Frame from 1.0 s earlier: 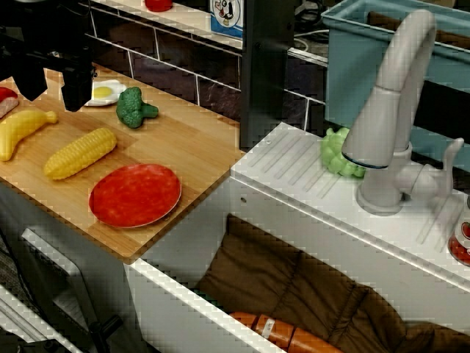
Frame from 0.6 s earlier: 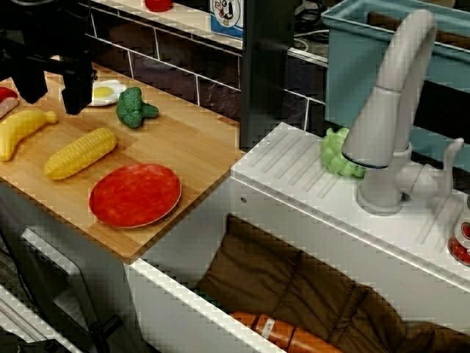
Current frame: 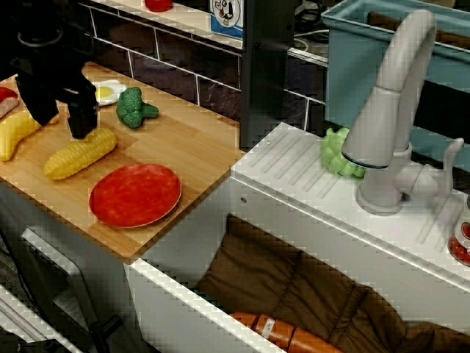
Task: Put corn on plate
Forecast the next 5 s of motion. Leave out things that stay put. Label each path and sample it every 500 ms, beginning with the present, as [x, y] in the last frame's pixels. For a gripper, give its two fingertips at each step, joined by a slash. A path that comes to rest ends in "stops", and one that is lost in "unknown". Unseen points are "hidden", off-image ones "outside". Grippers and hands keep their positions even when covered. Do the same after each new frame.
yellow corn cob: [81, 154] [81, 154] [81, 154] [80, 153] [73, 148] [69, 145] [66, 152] [73, 127] [68, 150] [81, 170] [131, 179]
black gripper: [46, 121]/[81, 135] [44, 132]/[78, 145] [48, 141]/[82, 153] [54, 146]/[87, 158] [59, 146]/[85, 162] [52, 147]/[76, 167] [48, 152]/[72, 172] [54, 131]/[82, 151] [47, 151]/[78, 174] [60, 171]/[92, 193] [109, 183]/[146, 200]

